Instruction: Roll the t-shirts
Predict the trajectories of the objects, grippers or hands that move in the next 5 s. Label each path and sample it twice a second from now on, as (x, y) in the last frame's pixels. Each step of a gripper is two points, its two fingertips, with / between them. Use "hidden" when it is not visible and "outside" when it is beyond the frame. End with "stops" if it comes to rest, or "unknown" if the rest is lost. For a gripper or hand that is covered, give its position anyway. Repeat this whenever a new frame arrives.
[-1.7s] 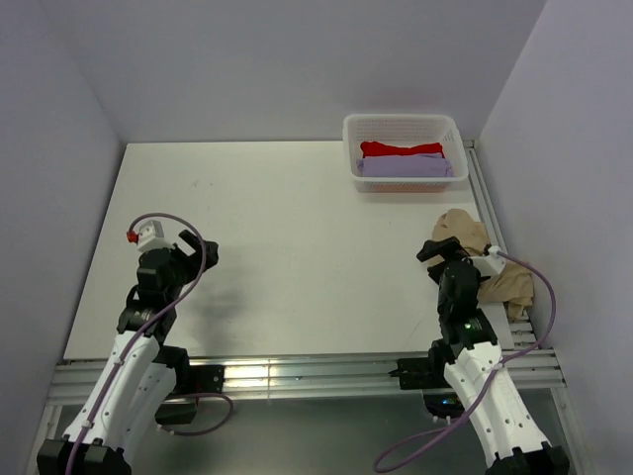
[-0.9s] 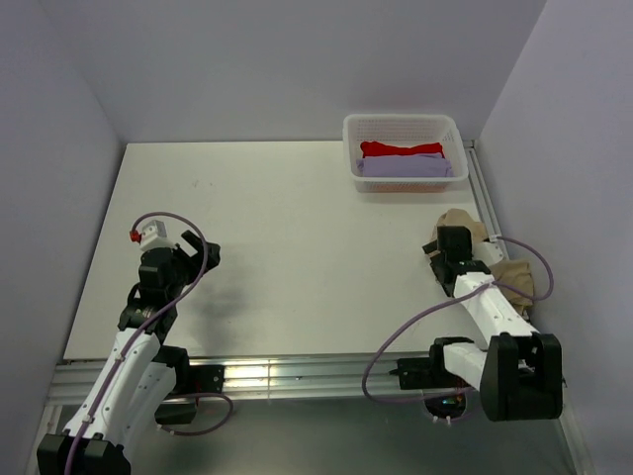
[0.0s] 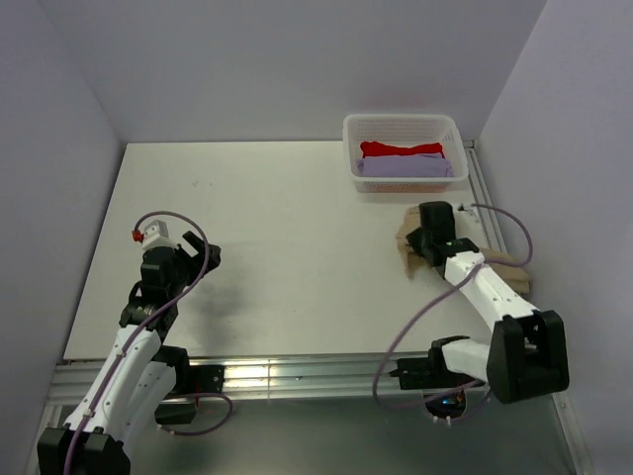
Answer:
tan t-shirt: (453, 251) (335, 257) (282, 264) (285, 267) (285, 267) (285, 267) (288, 269) stops
robot's left gripper: (193, 263)/(217, 248) (191, 258)/(215, 244) (194, 259)/(218, 245) (195, 260)/(216, 247) (180, 263)/(200, 246) (181, 265)/(202, 247) (197, 260)/(219, 246) (214, 262)/(236, 251) (230, 264)/(251, 256) (227, 263)/(254, 254) (210, 266)/(236, 254)
robot's right gripper: (413, 239)/(413, 239) (346, 157)/(371, 173) (343, 253)/(365, 258) (294, 300)/(316, 292) (250, 297)/(269, 286) (261, 292)/(261, 292) (302, 233)/(302, 233) (364, 240)/(371, 240) (357, 262)/(372, 261) (321, 317)/(334, 313) (315, 331)/(328, 328)

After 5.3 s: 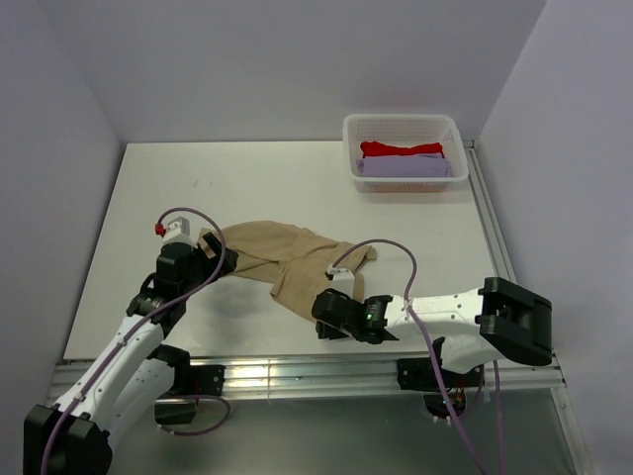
tan t-shirt: (292, 268) (292, 268) (292, 269) (292, 269) (293, 280) (294, 286) (294, 287) (299, 285) (317, 275) (325, 273) (325, 273)
robot's left gripper: (210, 266)/(235, 254) (210, 266)/(235, 254) (210, 266)/(235, 254) (211, 266)/(236, 254) (211, 265)/(236, 253) (211, 265)/(236, 253) (212, 265)/(236, 253) (210, 268)/(235, 255) (200, 265)/(224, 246) (194, 256)/(216, 236) (201, 248)/(215, 234)
robot's right gripper: (317, 328)/(329, 326) (322, 321)/(322, 321) (355, 265)/(355, 265) (348, 314)/(348, 314) (321, 306)/(321, 306) (327, 334)/(337, 332) (330, 331)/(330, 331) (336, 275)/(336, 275) (396, 202)/(396, 202) (420, 196)/(420, 196) (414, 198)/(414, 198)

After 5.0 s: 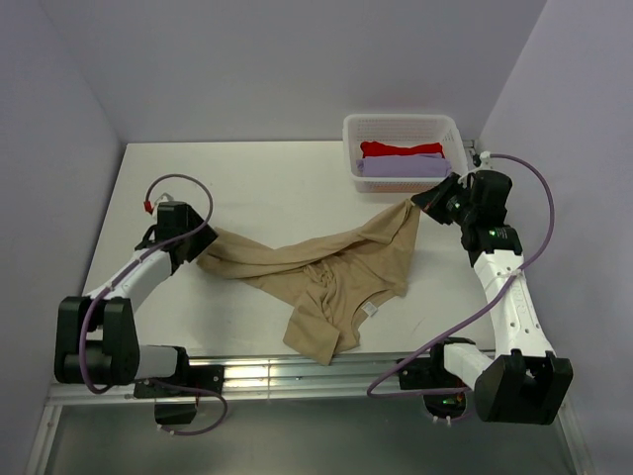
tan t-shirt: (324, 273) (324, 273) (324, 273) (324, 273) (324, 273) (319, 269) (315, 266) (302, 239) (260, 216) (294, 281) (283, 300)
robot's left gripper: (202, 247)/(216, 234) (213, 243)/(213, 243) (195, 211)/(199, 207) (207, 243)/(216, 234) (216, 243)/(216, 243) (203, 215)/(203, 215) (184, 215)/(184, 215) (150, 169)/(150, 169) (34, 178)/(34, 178) (59, 197)/(59, 197) (139, 204)/(139, 204)
robot's right gripper: (414, 198)/(414, 198) (412, 197)/(412, 197) (412, 198)/(412, 198) (408, 199)/(408, 199) (407, 199)/(407, 199) (407, 196)/(407, 196) (408, 192)/(408, 192) (403, 149)/(403, 149) (433, 149)/(433, 149) (471, 182)/(471, 182) (359, 159)/(359, 159)

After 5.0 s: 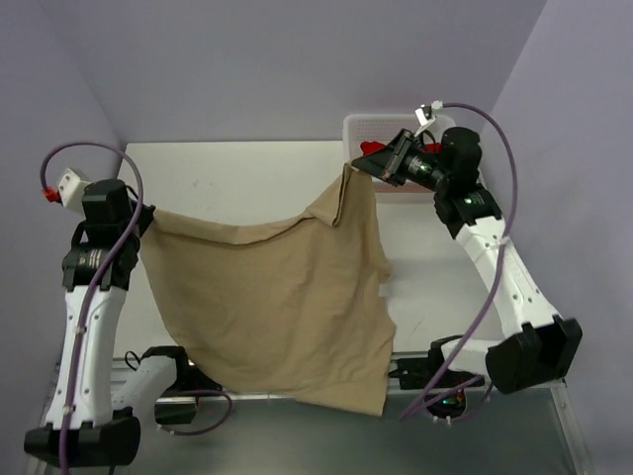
tan t-shirt: (282, 301) (274, 277) (267, 258) (267, 258) (267, 256) (265, 243) (263, 234) stops
robot's left gripper: (141, 205)/(141, 205) (138, 192)/(138, 192) (137, 198)/(147, 172) (159, 247)/(168, 225) (173, 260)/(181, 241) (172, 242)/(180, 225) (170, 231)/(182, 208) (173, 208)/(184, 184) (184, 208)/(196, 184) (180, 236)/(193, 209) (172, 275)/(183, 248)
robot's right gripper: (355, 160)/(355, 160) (318, 113)/(323, 118) (317, 140)/(332, 151) (342, 192)/(351, 195) (334, 250)/(339, 251) (325, 231)/(326, 231) (326, 219)/(332, 221) (333, 234)/(346, 238) (337, 289)/(360, 293) (351, 294)/(378, 300) (345, 300)/(369, 304)

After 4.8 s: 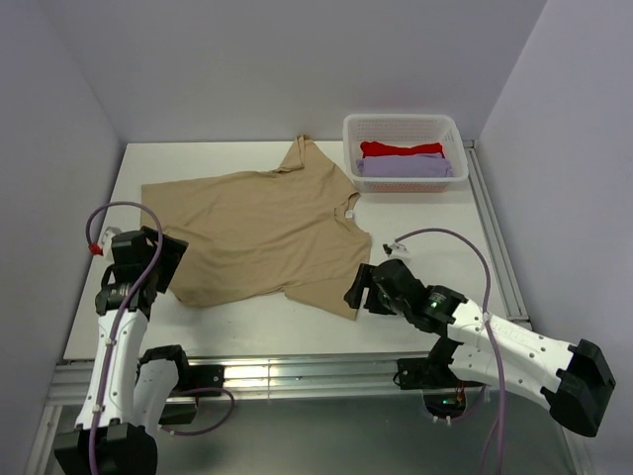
tan t-shirt: (262, 232) (262, 232) (262, 233) (259, 229) (259, 227) (259, 227) (259, 227) (259, 227) (259, 227) (259, 226) (266, 219)
robot's left gripper: (172, 270)/(185, 243) (171, 277)/(184, 250) (169, 269)/(185, 244) (180, 259)/(198, 237) (190, 256)/(210, 236) (206, 250)/(228, 233) (201, 251)/(224, 232) (196, 249)/(219, 230) (185, 264)/(204, 243) (191, 260)/(210, 241) (209, 227)/(229, 211)
robot's right gripper: (346, 297)/(369, 301) (345, 313)/(367, 317) (344, 320)/(344, 320) (326, 276)/(326, 276) (327, 229)/(343, 237) (335, 239)/(342, 241) (335, 246)/(343, 249) (335, 246)/(340, 248) (340, 246)/(340, 246) (351, 264)/(351, 264) (353, 263)/(353, 263)

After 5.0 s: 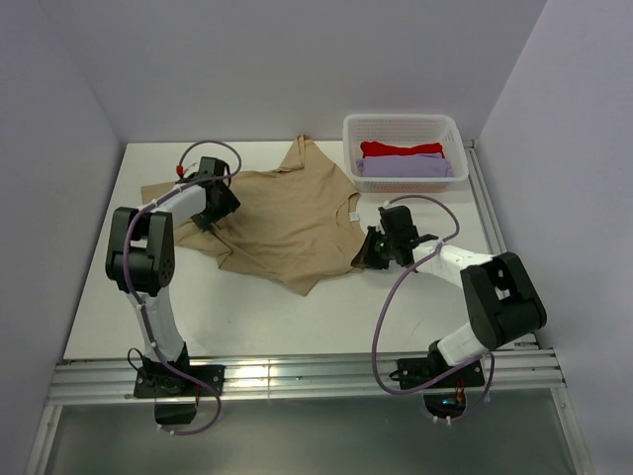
robot's left gripper: (210, 227)/(230, 211) (183, 245)/(202, 226) (194, 259)/(202, 249) (203, 246)/(203, 246) (188, 260)/(188, 260) (188, 234)/(188, 234) (190, 218)/(200, 214) (191, 251)/(200, 245) (203, 256)/(209, 253) (191, 254)/(202, 248) (187, 247)/(193, 244)

